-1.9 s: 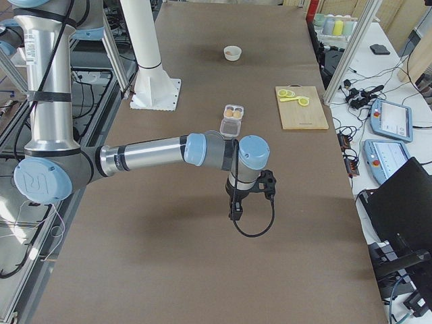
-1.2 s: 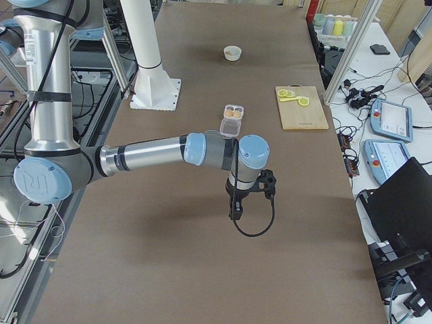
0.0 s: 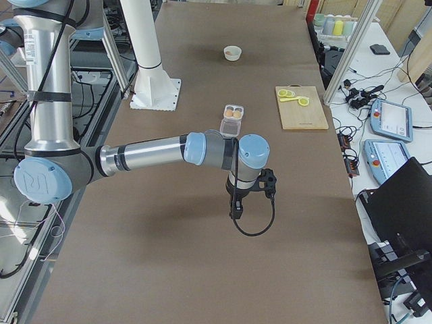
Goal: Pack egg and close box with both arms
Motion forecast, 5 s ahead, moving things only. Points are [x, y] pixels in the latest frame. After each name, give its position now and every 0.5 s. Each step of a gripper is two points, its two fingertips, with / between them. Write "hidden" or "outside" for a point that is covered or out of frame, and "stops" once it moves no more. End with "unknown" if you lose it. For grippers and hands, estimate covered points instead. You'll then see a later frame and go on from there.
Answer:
robot's left gripper: outside outside outside outside outside/[250, 0] outside/[250, 4] [248, 4]/[251, 9] [244, 12]/[248, 17] [240, 20]/[244, 24] [235, 29]/[239, 34] [232, 39]/[234, 42]
robot's right gripper: [231, 191]/[232, 214] [231, 191]/[232, 214] [231, 189]/[233, 213] [232, 186]/[234, 210] [232, 184]/[235, 207] [234, 178]/[236, 201] [241, 162]/[243, 183] [245, 134]/[245, 153] [245, 116]/[243, 133] [243, 111]/[241, 127] [242, 107]/[241, 123]

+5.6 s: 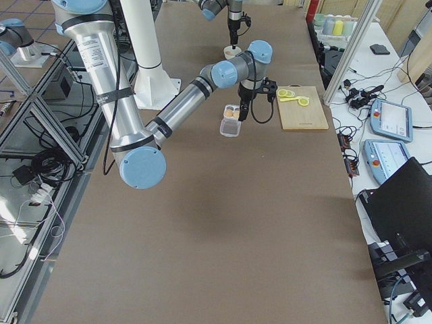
robot's left gripper: [231, 44]/[233, 48] [230, 46]/[232, 50] [230, 47]/[232, 51] [229, 48]/[230, 53] [228, 50]/[231, 55] [228, 50]/[231, 55] [228, 50]/[230, 55] [227, 51]/[230, 56] stops

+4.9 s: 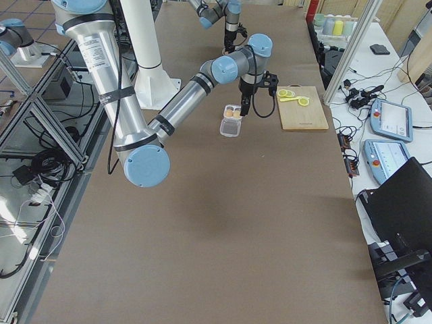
robot's left gripper: [225, 53]/[228, 58] [225, 53]/[228, 57] [228, 50]/[231, 55] [232, 44]/[236, 48] [238, 44]/[241, 47] [241, 52]/[247, 55] [240, 67]/[245, 68] [233, 83]/[239, 83] [232, 97]/[237, 95] [234, 100]/[240, 99] [233, 101]/[238, 100]

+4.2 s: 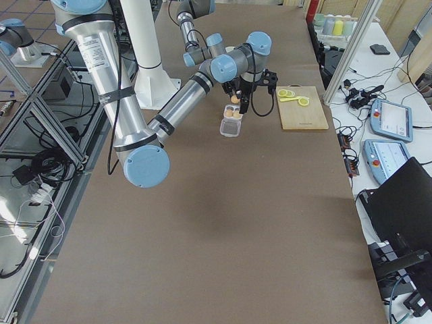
brown egg: [235, 99] [234, 100] [234, 101] [234, 102] [235, 104] [238, 106] stops
robot's left gripper: [233, 99]/[239, 97] [234, 100]/[239, 99] [232, 101]/[237, 100] [232, 102]/[237, 101] [231, 101]/[238, 100] [231, 100]/[239, 98] [231, 99]/[239, 97] [242, 97]/[244, 96] [253, 90]/[253, 90] [255, 85]/[255, 85] [258, 76]/[258, 76]
robot's right gripper: [243, 96]/[241, 113] [243, 96]/[241, 113] [243, 96]/[242, 113] [243, 96]/[242, 113] [243, 96]/[241, 112] [243, 96]/[241, 112] [243, 96]/[241, 112] [242, 95]/[241, 112] [245, 91]/[244, 108] [260, 89]/[259, 105] [263, 86]/[261, 100]

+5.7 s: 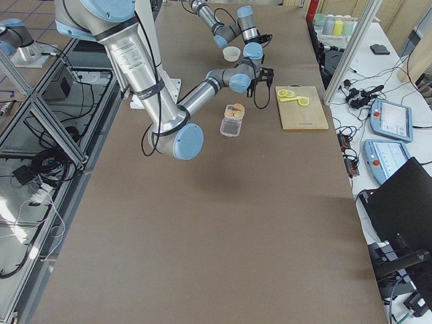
robot's left gripper: [259, 73]/[259, 73] [259, 73]/[259, 73] [259, 73]/[259, 73] [259, 73]/[259, 73] [259, 73]/[259, 73] [259, 73]/[259, 73] [259, 73]/[259, 73] [259, 74]/[259, 74] [259, 76]/[259, 76] [256, 81]/[256, 81] [247, 88]/[248, 88]
robot's right gripper: [250, 96]/[250, 96] [247, 102]/[247, 102] [248, 107]/[248, 107] [245, 109]/[245, 109] [243, 110]/[243, 110] [243, 110]/[243, 110] [251, 105]/[251, 105] [257, 107]/[257, 107] [253, 127]/[253, 127] [246, 141]/[246, 141] [244, 131]/[244, 139]

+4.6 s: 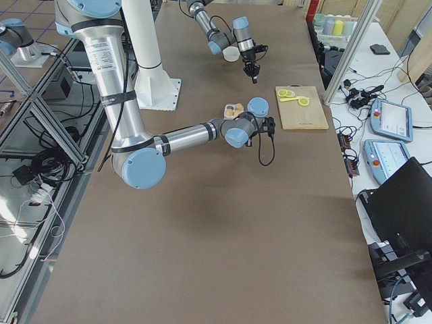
robot's left gripper: [255, 82]/[255, 82] [245, 89]/[247, 89] [235, 97]/[235, 97] [237, 99]/[237, 99] stops
robot's right gripper: [246, 141]/[246, 141] [244, 130]/[244, 139] [243, 123]/[244, 139] [243, 122]/[244, 139] [242, 121]/[241, 137] [236, 122]/[235, 137] [230, 129]/[231, 137] stops

